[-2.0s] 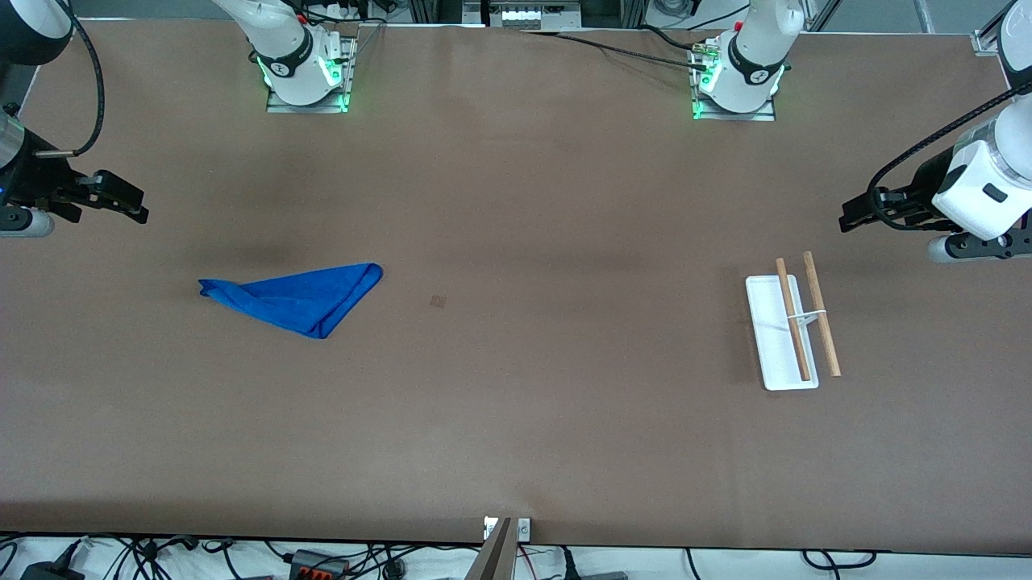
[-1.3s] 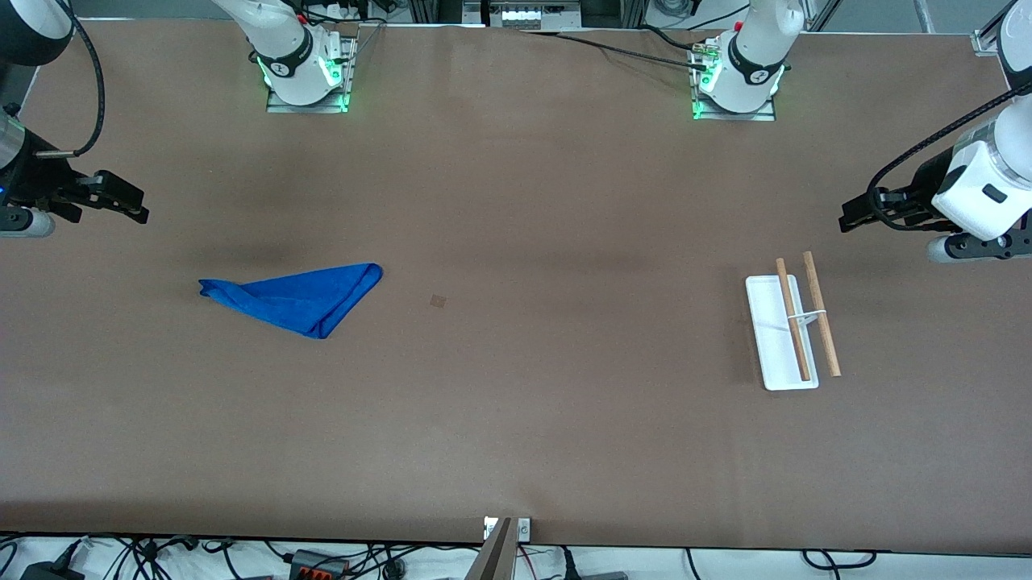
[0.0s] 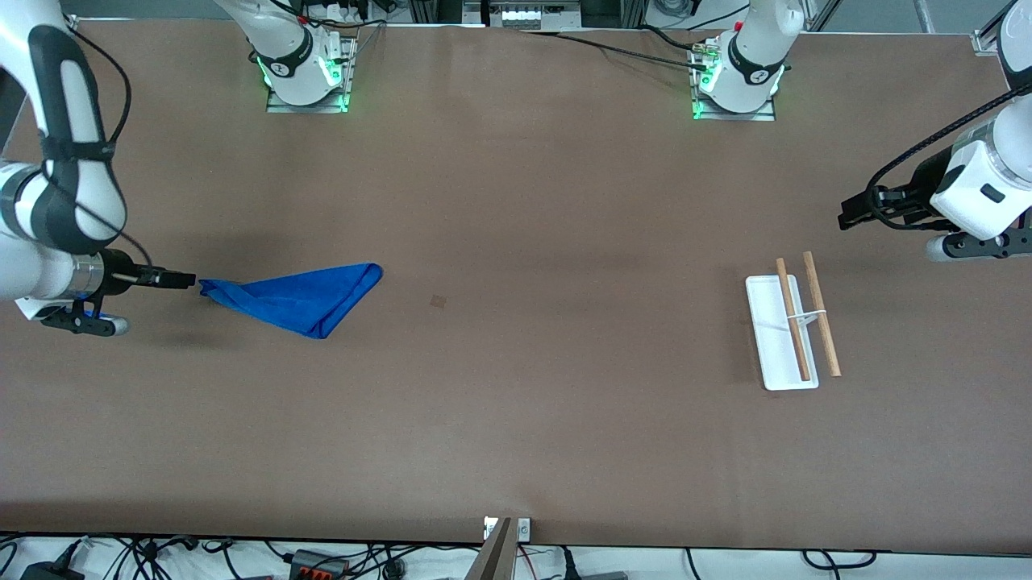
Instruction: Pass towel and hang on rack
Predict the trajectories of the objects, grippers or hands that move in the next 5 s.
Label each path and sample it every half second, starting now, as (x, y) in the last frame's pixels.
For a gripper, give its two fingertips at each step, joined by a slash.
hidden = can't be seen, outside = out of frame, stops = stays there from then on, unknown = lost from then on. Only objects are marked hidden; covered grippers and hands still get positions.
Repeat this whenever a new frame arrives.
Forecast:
blue towel: (303, 298) (303, 298) (303, 298) (303, 298) (303, 298) (303, 298) (305, 298) (311, 299) (345, 298) (436, 289) (528, 279)
robot's left gripper: (842, 223)/(901, 219) (842, 223)/(901, 219) (843, 222)/(901, 218) (856, 223)/(912, 222) (855, 222)/(910, 222) (865, 224)/(917, 227) (863, 224)/(914, 227) (861, 224)/(913, 227) (860, 224)/(912, 227) (852, 222)/(909, 227) (849, 219)/(906, 225)
robot's right gripper: (148, 271)/(191, 279) (177, 275)/(204, 291) (193, 276)/(216, 294) (194, 272)/(215, 292) (200, 272)/(220, 293) (209, 276)/(222, 289) (220, 284)/(221, 285) (213, 292)/(214, 292) (297, 289)/(298, 289) (408, 257)/(409, 257) (512, 233)/(513, 232)

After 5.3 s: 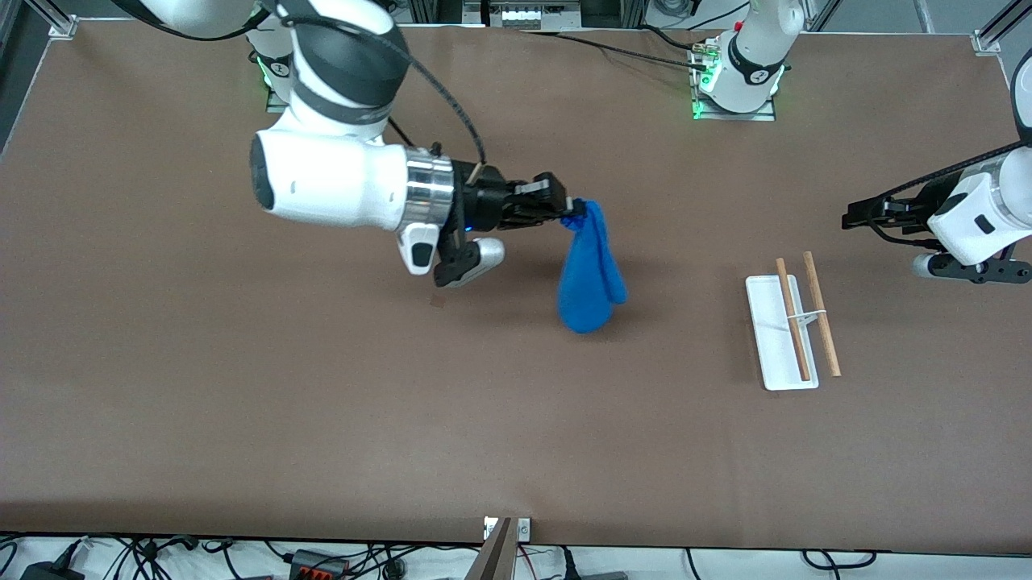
blue towel: (590, 272) (618, 250) (624, 255) (610, 254) (616, 256) (620, 258) (619, 259) (610, 258) (609, 261) (615, 307) (656, 320)
robot's left gripper: (845, 222)/(900, 227) (812, 226)/(860, 247) (760, 243)/(781, 288) (694, 243)/(696, 290) (656, 240)/(652, 287) (623, 231)/(614, 277) (613, 237)/(604, 283) (596, 245)/(591, 275) (589, 263)/(589, 264) (604, 267)/(604, 268) (675, 275)/(675, 276)
robot's right gripper: (581, 213)/(582, 212) (625, 193)/(626, 192) (626, 197)/(627, 196) (629, 196)/(630, 195) (629, 197)/(630, 196) (628, 198)/(630, 197) (628, 200)/(630, 199) (628, 200)/(630, 199) (628, 200)/(629, 200) (609, 215)/(633, 202) (533, 267)/(574, 247)

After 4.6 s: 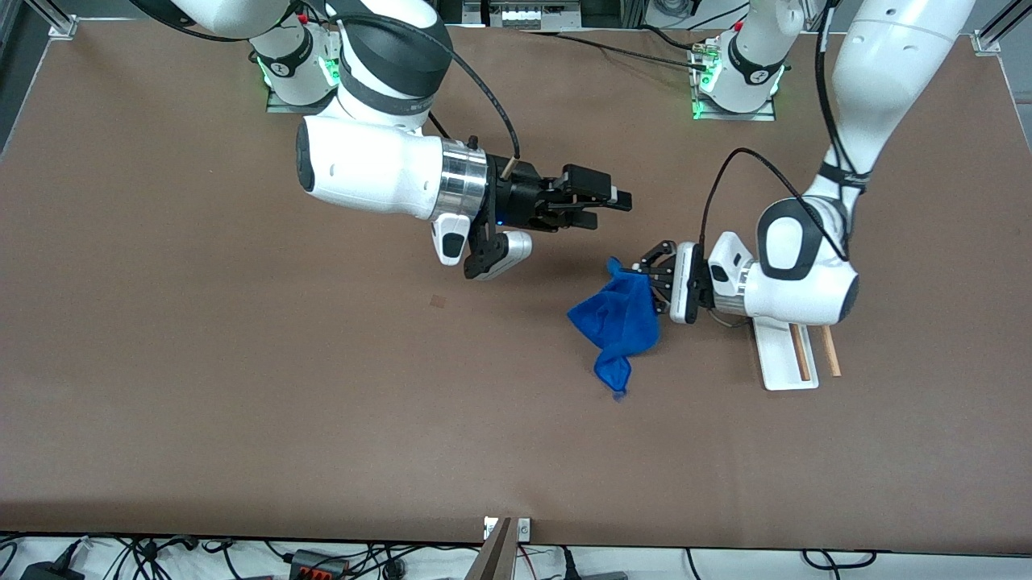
blue towel: (618, 322) (669, 319) (742, 319) (782, 314) stops
robot's left gripper: (619, 271)/(619, 272) (692, 279)/(692, 280) (784, 280)/(784, 281) (836, 280)/(836, 281) (851, 294)/(851, 294) (843, 301)/(844, 302) (836, 294)/(845, 314) (843, 285)/(858, 321) (859, 281)/(874, 319) (895, 268)/(906, 310) (933, 250)/(948, 293)
robot's right gripper: (599, 222)/(630, 204) (488, 287)/(531, 268) (312, 317)/(363, 308) (212, 324)/(267, 325) (117, 313)/(179, 318) (57, 284)/(122, 289) (61, 261)/(125, 266) (79, 240)/(141, 243) (80, 235)/(142, 237) stops

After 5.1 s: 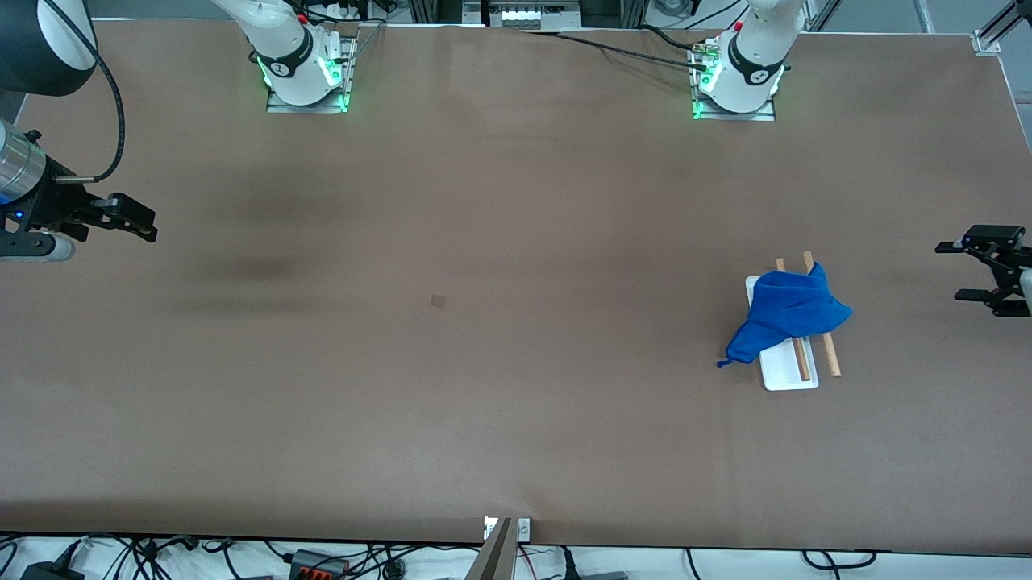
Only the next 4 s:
robot's left gripper: (936, 249)/(953, 293) (907, 239)/(938, 277) (850, 213)/(896, 241) (845, 209)/(892, 237) (843, 208)/(893, 234) (869, 223)/(932, 229) (862, 209)/(925, 213) stops

